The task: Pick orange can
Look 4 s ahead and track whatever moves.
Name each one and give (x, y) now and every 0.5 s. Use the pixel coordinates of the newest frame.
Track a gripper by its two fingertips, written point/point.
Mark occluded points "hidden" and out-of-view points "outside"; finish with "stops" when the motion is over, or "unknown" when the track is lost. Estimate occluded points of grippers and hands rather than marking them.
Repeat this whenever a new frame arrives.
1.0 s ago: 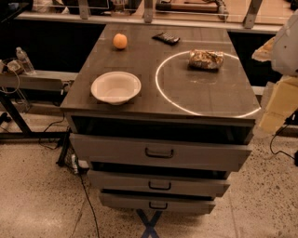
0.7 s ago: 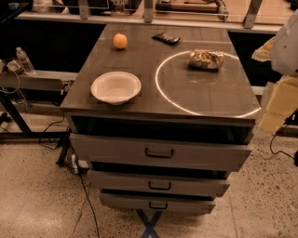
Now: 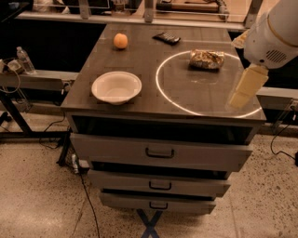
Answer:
orange can: (206, 59) (206, 59) (206, 59) (206, 59) (206, 59) (205, 61) (204, 61) (199, 59) (192, 56)
robot gripper: (231, 109)/(232, 45) (214, 84)/(223, 35) (207, 73)/(218, 38) (199, 72)/(207, 44) (193, 73)/(201, 47) (195, 70)/(198, 56) (195, 70)/(197, 57) (191, 68)/(193, 53) (184, 66)/(187, 48)

